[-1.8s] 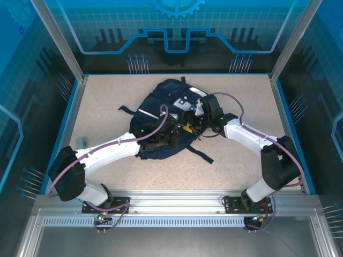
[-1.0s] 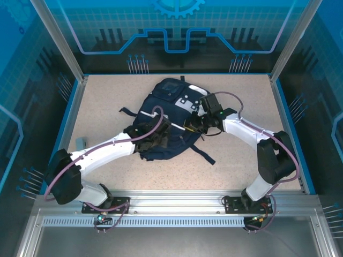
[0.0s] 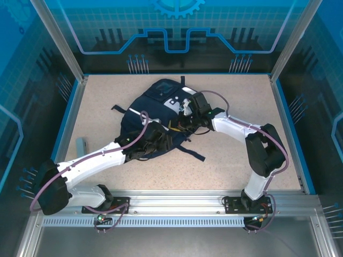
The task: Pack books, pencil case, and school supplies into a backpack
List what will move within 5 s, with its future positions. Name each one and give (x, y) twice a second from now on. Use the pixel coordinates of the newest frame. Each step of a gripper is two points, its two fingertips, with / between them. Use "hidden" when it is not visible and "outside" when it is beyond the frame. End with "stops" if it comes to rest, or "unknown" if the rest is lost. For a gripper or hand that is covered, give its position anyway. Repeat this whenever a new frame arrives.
navy blue backpack: (160, 118) (159, 118) (158, 119) (158, 119) (159, 119) (159, 120) (159, 120) (160, 120) (166, 119) (175, 118) (181, 117)
left gripper: (171, 138)/(171, 146) (168, 141)/(167, 147) (166, 144)/(165, 149) (165, 144)/(164, 148) (162, 141)/(162, 146) (159, 140)/(159, 144) (153, 139)/(153, 143) (148, 138)/(147, 143) (156, 137)/(155, 142) (174, 136)/(172, 142) (184, 135)/(182, 142)
right gripper: (170, 122)/(169, 127) (168, 121)/(167, 126) (167, 120)/(166, 126) (167, 120)/(166, 126) (169, 121)/(167, 127) (170, 121)/(168, 127) (171, 121)/(169, 127) (172, 121)/(170, 127) (179, 121)/(180, 128) (190, 120)/(196, 130) (194, 118)/(202, 130)

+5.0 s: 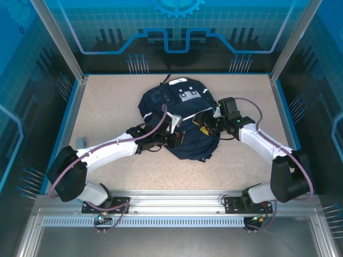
navy blue backpack: (181, 117) (181, 117) (182, 116) (181, 116) (177, 114) (173, 112) stops
light blue pencil case: (82, 153) (82, 153) (82, 153) (82, 153) (82, 153) hidden (82, 153) (84, 151) (90, 147) (101, 146) (114, 149)
left gripper: (184, 135)/(182, 142) (178, 136)/(177, 141) (169, 132)/(167, 137) (162, 129)/(162, 135) (149, 119)/(150, 128) (116, 128)/(120, 134) (98, 134)/(101, 139) (96, 135)/(90, 146) (98, 137)/(90, 147) (101, 131)/(97, 141) (104, 122)/(105, 131)
right gripper: (194, 118)/(202, 130) (196, 118)/(194, 124) (197, 117)/(195, 123) (193, 117)/(192, 123) (183, 117)/(182, 123) (167, 116)/(177, 125) (168, 115)/(181, 124) (167, 115)/(181, 123) (167, 115)/(182, 123) (161, 119)/(173, 128) (153, 125)/(160, 135)

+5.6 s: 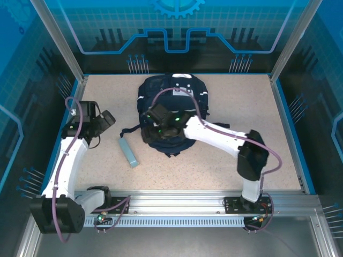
navy blue backpack: (173, 112) (173, 112) (173, 112) (173, 112) (173, 112) (173, 112) (173, 112) (173, 112) (173, 112) (173, 113) (180, 117)
light blue pencil case: (128, 152) (129, 152) (130, 152) (147, 144) (175, 133) (203, 121) (209, 119) (210, 119) (211, 120) (212, 121) (198, 119)
left gripper: (109, 111)/(115, 121) (105, 112)/(112, 122) (100, 112)/(108, 122) (116, 114)/(121, 124) (145, 116)/(146, 126) (173, 119)/(170, 129) (177, 120)/(172, 128) (175, 120)/(168, 127) (173, 119)/(163, 126) (175, 115)/(167, 122) (188, 109)/(183, 114)
right gripper: (143, 132)/(146, 142) (133, 139)/(138, 149) (124, 146)/(130, 155) (138, 141)/(143, 150) (167, 129)/(170, 137) (197, 116)/(197, 124) (203, 114)/(203, 122) (205, 115)/(204, 122) (206, 115)/(205, 123) (207, 115)/(206, 123) (198, 114)/(204, 124)

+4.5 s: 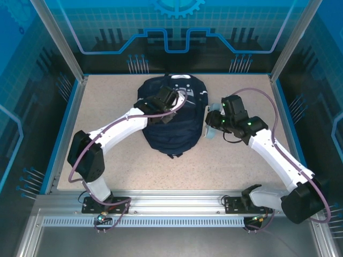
navy blue backpack: (173, 113) (180, 117) (180, 116) (180, 115) (180, 115) (181, 114) (181, 114) (178, 112) stops
light blue pencil case: (212, 121) (198, 119) (194, 118) (190, 117) (189, 115) (188, 113) (187, 110) hidden hidden hidden hidden
left gripper: (175, 115)/(167, 122) (188, 109)/(183, 114) (190, 108)/(185, 113) (192, 108)/(188, 112) (192, 107)/(188, 112) (192, 107)/(188, 112) (192, 107)/(188, 111) (190, 106)/(186, 111) (188, 102)/(184, 109) (176, 105)/(174, 117) (164, 119)/(163, 130)
right gripper: (207, 115)/(206, 123) (198, 114)/(204, 124) (194, 113)/(200, 124) (191, 112)/(196, 124) (190, 111)/(195, 122) (190, 110)/(194, 121) (190, 109)/(194, 119) (186, 106)/(189, 116) (189, 111)/(192, 120) (195, 116)/(203, 127) (189, 111)/(199, 121)

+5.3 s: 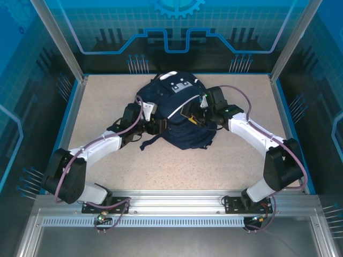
left gripper: (167, 121)/(166, 131) (167, 122)/(164, 132) (166, 124)/(163, 132) (165, 126)/(162, 132) (166, 130)/(163, 136) (172, 136)/(170, 142) (175, 137)/(172, 145) (160, 126)/(160, 135) (153, 123)/(154, 132) (154, 120)/(155, 129) (157, 116)/(159, 124)
right gripper: (181, 111)/(190, 120) (185, 113)/(187, 119) (187, 114)/(185, 119) (187, 115)/(185, 120) (187, 115)/(185, 120) (187, 114)/(185, 120) (186, 117)/(185, 123) (173, 128)/(175, 135) (167, 133)/(171, 138) stops

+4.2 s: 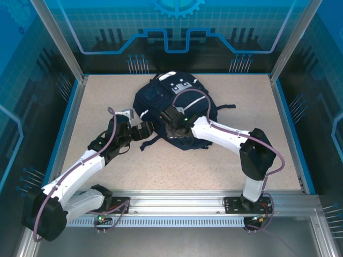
navy blue backpack: (176, 110) (176, 110) (176, 110) (176, 110) (177, 110) (176, 110) (171, 113) (169, 114) (169, 114) (169, 113) (166, 114)
left gripper: (152, 123)/(153, 132) (155, 119)/(157, 127) (159, 115)/(160, 122) (162, 112)/(163, 118) (163, 111)/(165, 116) (160, 110)/(162, 114) (144, 112)/(147, 118) (144, 116)/(148, 121) (146, 118)/(148, 122) (144, 117)/(147, 121) (140, 115)/(143, 119)
right gripper: (168, 134)/(173, 138) (168, 135)/(173, 137) (169, 135)/(173, 137) (171, 135)/(175, 137) (181, 134)/(184, 136) (184, 133)/(188, 134) (165, 132)/(168, 136) (157, 131)/(160, 135) (165, 131)/(169, 135) (175, 132)/(179, 135) (172, 133)/(175, 136)

